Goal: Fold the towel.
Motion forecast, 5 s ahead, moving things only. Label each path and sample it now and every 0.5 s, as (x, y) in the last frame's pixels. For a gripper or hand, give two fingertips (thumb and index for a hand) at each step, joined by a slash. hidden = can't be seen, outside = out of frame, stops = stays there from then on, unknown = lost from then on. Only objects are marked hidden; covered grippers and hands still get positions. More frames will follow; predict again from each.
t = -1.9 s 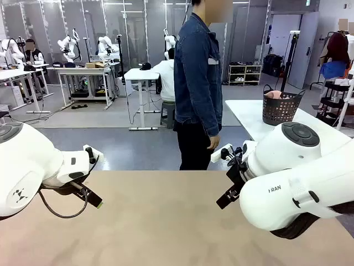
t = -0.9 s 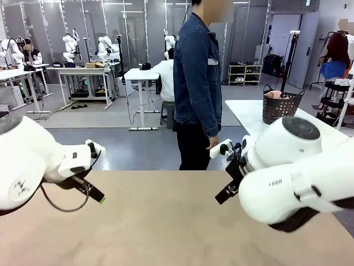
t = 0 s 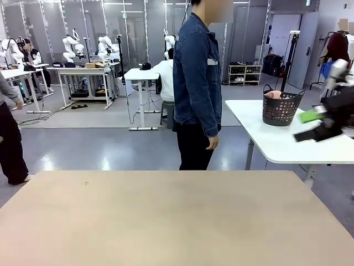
black perforated basket: (281, 108) (281, 108) (281, 108) (281, 108) (278, 109) (267, 114) (261, 133) (254, 153) (252, 170) (255, 177) (255, 177)
pink towel: (277, 105) (277, 105) (277, 105) (277, 105) (274, 105) (263, 110) (257, 127) (251, 143) (249, 158) (251, 165) (252, 167)
hand on the left: (206, 149)/(211, 150) (206, 148)/(211, 149) (206, 146)/(211, 147) (206, 139)/(204, 142) (188, 141)/(185, 146) (185, 150)/(183, 154) (198, 146)/(196, 154) (211, 142)/(209, 153) (222, 140)/(220, 154) (224, 152)/(221, 166) (248, 151)/(255, 159)
hand on the right: outside outside (238, 100)/(238, 105) (261, 89)/(259, 98) (261, 91)/(260, 100) (251, 93)/(249, 102) (254, 109)/(257, 115) (258, 124)/(264, 128) (263, 139)/(273, 141) (268, 146)/(279, 149) (259, 142)/(265, 145)
robot's right gripper: (294, 140)/(299, 121) (348, 161)/outside stops

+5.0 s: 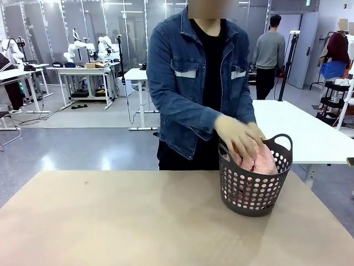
pink towel: (252, 167) (255, 145) (241, 79) (148, 142) (156, 180) (157, 193) (151, 188) (149, 169) (147, 152) (145, 151) (145, 154)
hand on the left: (248, 151)/(255, 159) (247, 128)/(254, 128) (198, 65)/(201, 62) (150, 111)/(144, 117) (145, 161)/(142, 174) (140, 171)/(137, 181) (121, 166)/(117, 173) (95, 144)/(97, 153) (76, 111)/(81, 119) (69, 103)/(75, 110) (69, 108)/(76, 116)
hand on the right: (259, 142)/(265, 145) (251, 141)/(258, 145) (238, 140)/(246, 144) (209, 137)/(204, 142) (201, 151)/(201, 160) (194, 168)/(199, 178) (187, 164)/(188, 172) (196, 127)/(190, 136) (212, 105)/(204, 114) (221, 106)/(214, 114) (222, 108)/(216, 117)

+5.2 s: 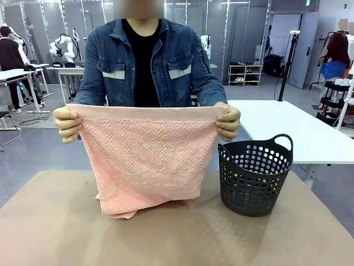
pink towel: (147, 155) (153, 152) (155, 150) (157, 150) (157, 148) stops
hand on the left: (71, 109)/(77, 116) (75, 104)/(81, 112) (77, 99)/(82, 106) (79, 98)/(84, 105) (78, 96)/(83, 103) (76, 94)/(81, 101) (75, 92)/(80, 100) (74, 91)/(79, 98) (75, 89)/(80, 97) (75, 90)/(81, 98) (82, 110)/(90, 120)
hand on the right: (223, 108)/(217, 118) (231, 105)/(225, 114) (236, 102)/(229, 111) (241, 100)/(233, 110) (243, 98)/(236, 108) (244, 97)/(237, 106) (244, 96)/(237, 104) (243, 95)/(237, 103) (244, 96)/(237, 103) (244, 97)/(237, 104) (234, 112)/(226, 120)
robot's left gripper: outside outside (5, 84)/(7, 61) (16, 102)/(19, 77) (25, 94)/(30, 68) (79, 86)/(85, 60) (97, 94)/(103, 70) (101, 112)/(109, 90) (106, 115)/(108, 112) (106, 116)/(108, 111) (106, 115)/(106, 114)
robot's right gripper: outside (343, 94)/(350, 101) (304, 79)/(310, 99) (289, 77)/(293, 100) (273, 73)/(280, 97) (232, 61)/(239, 86) (217, 68)/(222, 91) (211, 93)/(215, 113) (212, 112)/(213, 115) stops

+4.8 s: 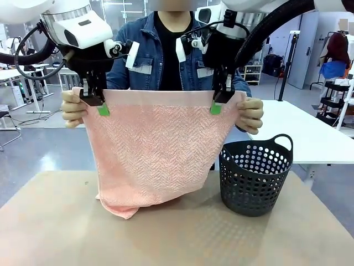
pink towel: (157, 146) (155, 147) (153, 147) (156, 146) (156, 146) (158, 152) (159, 148) (160, 135) (161, 123) (161, 119) (159, 129)
hand on the left: (75, 92)/(80, 100) (93, 137)/(104, 150) (103, 171)/(106, 183) (111, 180)/(112, 191) (103, 152)/(105, 162) (110, 140)/(112, 150) (114, 116)/(114, 124) (113, 78)/(111, 84) (111, 40)/(107, 44) (124, 52)/(119, 55) (113, 67)/(107, 70)
hand on the right: (244, 98)/(237, 105) (220, 132)/(210, 143) (207, 162)/(198, 173) (215, 163)/(209, 174) (212, 156)/(206, 165) (210, 148)/(206, 158) (213, 122)/(212, 131) (216, 86)/(217, 93) (219, 50)/(223, 55) (225, 62)/(230, 73) (228, 73)/(233, 82)

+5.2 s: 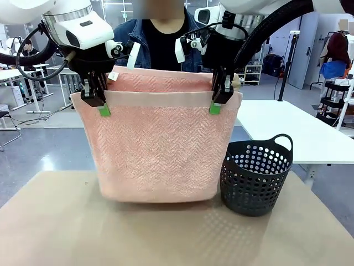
pink towel: (158, 134) (157, 150) (156, 155) (157, 155) (158, 154) (161, 154) (164, 152) (163, 150) (161, 149) stops
hand on the left: (106, 71)/(99, 75) (85, 82)/(67, 87) (82, 87)/(81, 95) (81, 89)/(81, 95) (82, 87)/(84, 94) (87, 88)/(89, 94) (90, 86)/(82, 89) (88, 85)/(65, 82) (84, 83)/(61, 79) (78, 82)/(58, 78) (76, 83)/(66, 83)
hand on the right: (228, 76)/(233, 83) (233, 87)/(254, 96) (236, 90)/(232, 96) (235, 89)/(231, 96) (236, 89)/(231, 95) (238, 89)/(232, 94) (241, 86)/(234, 91) (241, 84)/(235, 88) (240, 83)/(235, 86) stops
robot's left gripper: (107, 115)/(107, 114) (107, 115)/(107, 114) (107, 115)/(107, 114) (107, 115)/(107, 114) (106, 116)/(108, 113) (101, 116)/(108, 97) (95, 95)/(101, 69) (98, 98)/(102, 71) (110, 103)/(114, 79) (114, 106)/(114, 104) (111, 109)/(113, 102)
robot's right gripper: (213, 112)/(213, 112) (213, 112)/(213, 112) (213, 112)/(213, 112) (213, 112)/(213, 112) (212, 110)/(213, 114) (214, 96)/(216, 114) (221, 69)/(223, 93) (220, 73)/(222, 97) (213, 80)/(215, 102) (210, 101)/(211, 107) (213, 104)/(213, 105)

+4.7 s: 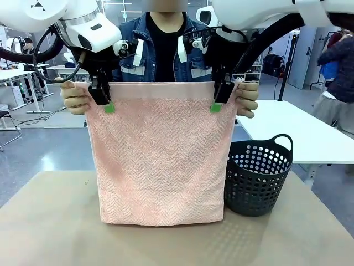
pink towel: (160, 150) (160, 150) (159, 148) (158, 140) (158, 130) (158, 122) (158, 118) (158, 117) stops
hand on the left: (76, 83)/(58, 79) (76, 83)/(72, 85) (89, 114)/(99, 124) (98, 127)/(105, 139) (105, 137)/(107, 148) (104, 129)/(98, 140) (87, 95)/(72, 106) (81, 81)/(72, 90) (83, 82)/(84, 88) (85, 82)/(88, 90) (85, 83)/(91, 92)
hand on the right: (240, 83)/(238, 86) (240, 82)/(237, 85) (227, 104)/(218, 111) (220, 119)/(214, 127) (215, 132)/(213, 141) (217, 127)/(219, 139) (231, 97)/(236, 111) (236, 84)/(235, 94) (236, 83)/(228, 89) (237, 83)/(229, 90) (233, 81)/(226, 88)
robot's left gripper: (113, 107)/(113, 104) (112, 107)/(112, 104) (111, 106)/(112, 105) (112, 106)/(112, 105) (112, 106)/(112, 105) (112, 106)/(112, 105) (112, 106)/(112, 105) (112, 106)/(112, 105) (112, 106)/(112, 105) (111, 107)/(112, 102) (104, 93)/(104, 75)
robot's right gripper: (212, 95)/(213, 110) (213, 102)/(214, 106) (212, 105)/(212, 106) (212, 105)/(212, 106) (212, 105)/(212, 106) (212, 105)/(212, 105) (212, 105)/(212, 105) (212, 104)/(212, 105) (212, 104)/(212, 105) (212, 101)/(212, 108) (217, 78)/(217, 94)

